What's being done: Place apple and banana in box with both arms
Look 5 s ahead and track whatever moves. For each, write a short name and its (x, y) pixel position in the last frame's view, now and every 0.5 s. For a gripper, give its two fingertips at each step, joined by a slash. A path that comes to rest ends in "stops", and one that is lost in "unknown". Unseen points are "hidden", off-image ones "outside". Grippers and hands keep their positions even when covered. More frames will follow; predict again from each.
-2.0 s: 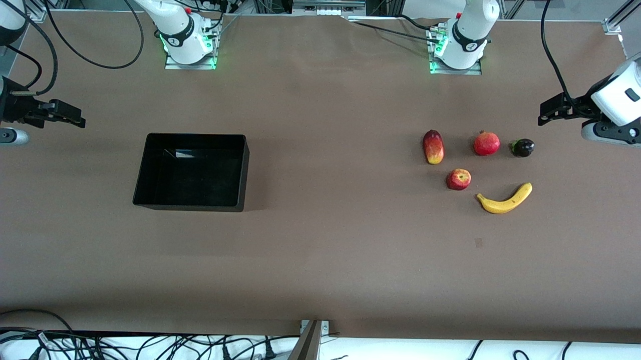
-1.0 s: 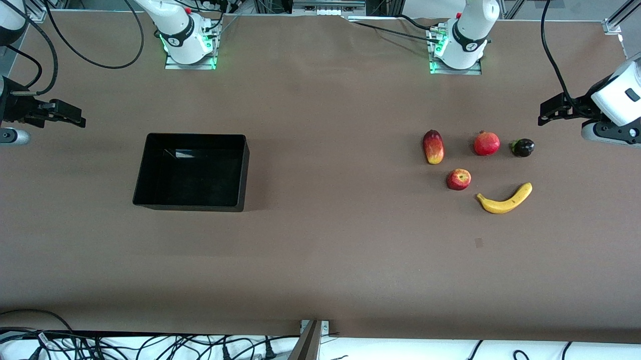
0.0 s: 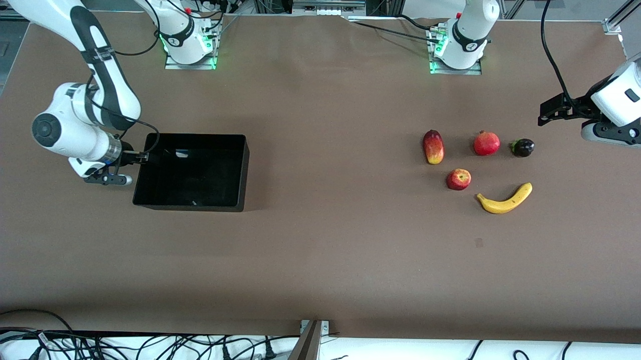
black box: (191, 172) (191, 172) (189, 174) (223, 176) (302, 177) (356, 181) (367, 181) stops
robot's left gripper: (540, 122)/(580, 128) (540, 122)/(580, 128) (540, 122)/(580, 128) (540, 122)/(580, 128) (541, 122)/(581, 128) (543, 123)/(583, 129) (543, 123)/(583, 129) (541, 123)/(581, 129) (539, 123)/(579, 130) (534, 124)/(574, 131) (507, 143)/(541, 150)
robot's right gripper: (132, 162)/(157, 163) (145, 160)/(160, 161) (147, 166)/(148, 166) (153, 172)/(154, 172) (255, 164)/(256, 164) (310, 172)/(311, 172) (314, 170)/(325, 170) (266, 178)/(295, 182) (148, 178)/(183, 181) (61, 158)/(99, 158) (58, 135)/(97, 134)

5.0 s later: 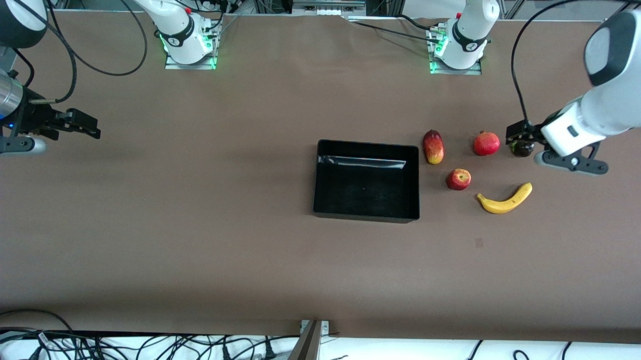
small red apple: (459, 179) (459, 179) (459, 179) (459, 179) (459, 179) (457, 179) (425, 167) hidden hidden hidden hidden
robot's left gripper: (508, 142)/(542, 149) (474, 168)/(504, 175) (454, 165)/(479, 176) (448, 167)/(471, 179) (445, 169)/(468, 181) (447, 175)/(463, 184) (423, 160)/(441, 170) (344, 148)/(363, 153) (335, 162)/(352, 166) (334, 163)/(352, 167) (339, 164)/(365, 168)
robot's right gripper: (58, 136)/(97, 135) (45, 125)/(82, 126) (41, 119)/(79, 120) stops

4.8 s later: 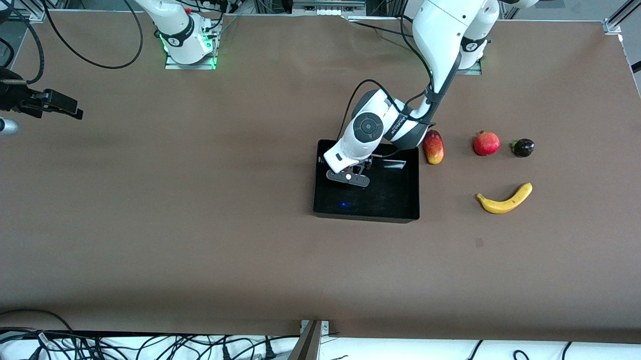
yellow banana: (506, 201) (506, 201) (506, 201) (506, 201) (506, 201) (504, 201) (487, 197) (423, 176) (383, 175) (378, 181) (378, 183)
robot's left gripper: (332, 162)/(356, 167) (376, 169)/(404, 173) (461, 179)/(488, 191) (489, 190)/(509, 210) (495, 194)/(510, 216) (498, 205)/(505, 214) (482, 197)/(488, 206) (414, 170)/(421, 178) (381, 170)/(388, 177) (377, 178)/(384, 185) (378, 181)/(384, 189)

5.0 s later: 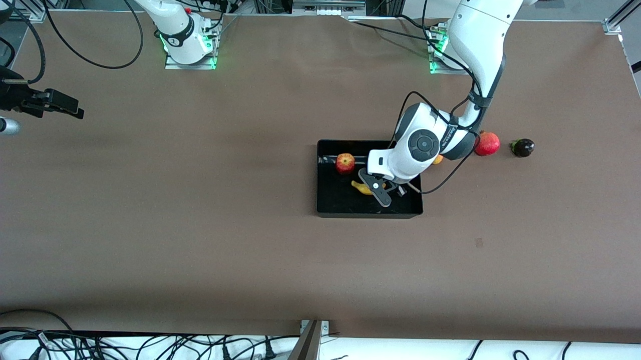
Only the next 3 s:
robot's left gripper: (377, 181)/(384, 189) (383, 185)/(390, 193) (382, 181)/(392, 192) (385, 176)/(403, 197) (451, 146)/(478, 168) (514, 118)/(550, 130) (529, 113)/(566, 120)

